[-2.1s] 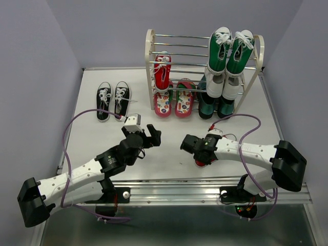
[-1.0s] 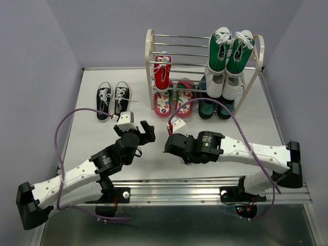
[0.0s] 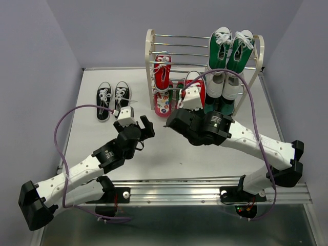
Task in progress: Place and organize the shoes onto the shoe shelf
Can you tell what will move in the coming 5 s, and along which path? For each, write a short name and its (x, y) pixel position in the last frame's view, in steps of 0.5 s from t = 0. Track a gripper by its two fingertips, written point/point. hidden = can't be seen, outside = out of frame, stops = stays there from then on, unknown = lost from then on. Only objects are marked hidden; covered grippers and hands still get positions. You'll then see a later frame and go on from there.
red sneaker: (194, 94) (196, 78) (185, 73) (182, 68) (182, 68) (182, 71) stops
black sneaker: (122, 101) (122, 101) (122, 101) (122, 101) (122, 101) (122, 101) (122, 101) (122, 101) (122, 101) (123, 104) (136, 119)
robot's left gripper: (134, 126)/(151, 123) (137, 123)/(154, 120) (137, 123)/(154, 120) (136, 124)/(153, 120) (135, 125)/(152, 122) (133, 127)/(150, 122) (125, 124)/(142, 117) (109, 120)/(124, 110) (109, 111)/(123, 104) (122, 108)/(122, 108) (143, 126)/(143, 126)
robot's right gripper: (195, 117)/(195, 117) (195, 100)/(195, 100) (186, 91)/(187, 91) (183, 83)/(183, 83) (182, 82)/(183, 81) (173, 79)/(190, 77) (171, 84)/(190, 80) (174, 110)/(190, 103) (180, 113)/(197, 106) (185, 110)/(203, 105) (186, 116)/(203, 110)

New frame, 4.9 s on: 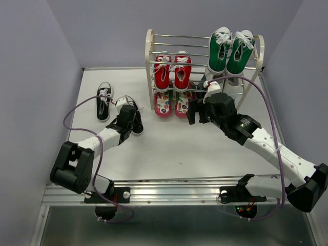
black sneaker: (133, 116) (150, 132) (149, 132) (149, 132) (149, 132) (157, 132) (181, 132) (183, 151) (190, 159) (194, 160) (194, 160)
robot's left gripper: (136, 121)/(136, 121) (149, 142)/(158, 136) (123, 129)/(137, 118) (112, 129)/(125, 117) (111, 129)/(125, 117) (110, 128)/(124, 116) (108, 127)/(121, 115) (111, 127)/(124, 115) (115, 127)/(128, 116) (117, 127)/(131, 116) (118, 127)/(132, 116)
robot's right gripper: (187, 112)/(204, 107) (178, 131)/(193, 124) (158, 149)/(171, 139) (154, 145)/(165, 138) (156, 143)/(158, 142) (160, 137)/(162, 135) (168, 114)/(170, 113) (165, 151)/(167, 150) (178, 174)/(184, 171) (187, 172)/(203, 166) (200, 172)/(217, 168)

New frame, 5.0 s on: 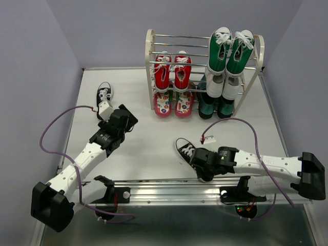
black sneaker: (194, 160) (195, 159) (193, 154) (179, 126) (176, 76) (182, 38) (188, 30) (188, 29) (193, 31) (191, 44) (191, 44)
robot's right gripper: (201, 172)/(218, 169) (204, 173)/(211, 171) (203, 169)/(203, 169) (190, 149)/(190, 149) (183, 105)/(183, 105) (186, 59)/(186, 59) (188, 55)/(188, 55) (188, 56)/(188, 56) (190, 54)/(191, 54) (192, 44)/(198, 46) (185, 43)/(201, 45)

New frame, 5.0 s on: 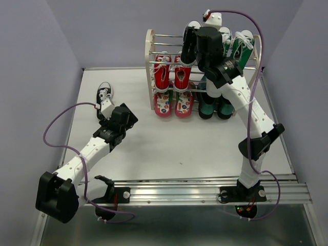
black sneaker: (104, 101) (104, 101) (104, 101) (104, 101) (104, 101) (104, 101) (104, 101) (104, 101) (102, 93) (100, 84) (98, 75)
robot's left gripper: (118, 126)/(132, 116) (105, 120)/(118, 108) (97, 122)/(109, 109) (95, 119)/(107, 106) (95, 115)/(106, 103) (96, 116)/(110, 106) (96, 122)/(110, 113) (95, 117)/(109, 108) (97, 114)/(108, 108) (104, 110)/(104, 110) (102, 89)/(102, 89)
robot's right gripper: (185, 43)/(201, 45) (176, 49)/(197, 45) (181, 57)/(202, 53) (181, 58)/(198, 55) (181, 60)/(199, 56) (180, 60)/(201, 54) (184, 78)/(203, 68) (180, 121)/(194, 114) (187, 126)/(202, 120) (190, 124)/(206, 118) (192, 128)/(208, 123)

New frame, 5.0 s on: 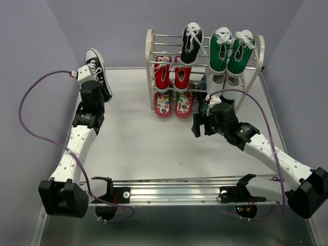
black sneaker: (98, 75) (136, 37) (161, 33) (165, 30) (164, 31) (165, 36) (166, 38) stops
robot's left gripper: (102, 89)/(102, 89) (133, 55)/(133, 55) (158, 49)/(158, 49) (163, 45)/(163, 45) (161, 45)/(161, 45) (156, 42)/(164, 41) (154, 39)/(173, 39) (139, 37)/(162, 38) (127, 60)/(149, 59) (118, 68)/(139, 64) (117, 68)/(137, 64)
robot's right gripper: (192, 128)/(208, 123) (193, 129)/(209, 125) (193, 129)/(210, 124) (193, 130)/(210, 125) (193, 130)/(210, 125) (193, 129)/(209, 124) (187, 101)/(203, 93) (178, 63)/(198, 59) (179, 56)/(200, 55) (178, 54)/(195, 54) (175, 54)/(192, 53)

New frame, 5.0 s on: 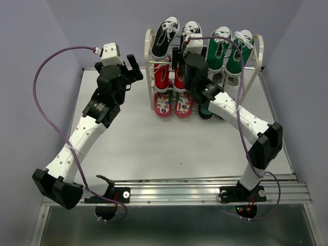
robot's left gripper: (117, 68)/(137, 64) (118, 68)/(137, 63) (118, 67)/(138, 63) (119, 68)/(139, 64) (120, 68)/(140, 64) (122, 68)/(141, 64) (123, 68)/(142, 64) (123, 70)/(142, 65) (123, 70)/(142, 65) (128, 71)/(147, 68) (132, 71)/(150, 68)
robot's right gripper: (175, 54)/(192, 53) (173, 55)/(190, 53) (171, 49)/(188, 49) (170, 54)/(186, 53) (166, 56)/(186, 55) (170, 56)/(191, 55) (175, 63)/(196, 61) (165, 56)/(186, 54) (170, 56)/(186, 56) (175, 60)/(190, 59) (173, 62)/(194, 60)

